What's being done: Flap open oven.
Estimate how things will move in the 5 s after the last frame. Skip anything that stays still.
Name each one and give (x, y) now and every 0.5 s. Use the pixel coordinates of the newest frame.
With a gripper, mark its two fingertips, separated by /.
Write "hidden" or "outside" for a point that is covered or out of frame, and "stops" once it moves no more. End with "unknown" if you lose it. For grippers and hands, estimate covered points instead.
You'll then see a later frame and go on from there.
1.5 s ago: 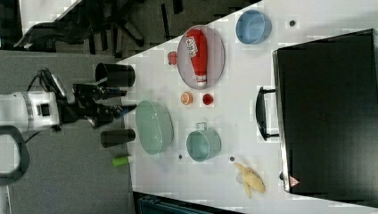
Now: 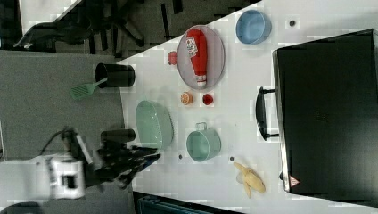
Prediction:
oven door with black handle: (273, 113) (273, 113) (273, 113) (273, 113) (273, 113) (272, 113) (268, 112) (266, 111) stops
black robot gripper: (160, 155)/(157, 150) (205, 144)/(203, 140) (250, 133)/(248, 130) (276, 126)/(274, 124) (277, 124)/(274, 122) (274, 123)/(272, 120) (265, 118)/(264, 116) (259, 119)/(258, 116) (246, 119)/(245, 116) (200, 120)/(198, 117) (153, 121)/(150, 117)

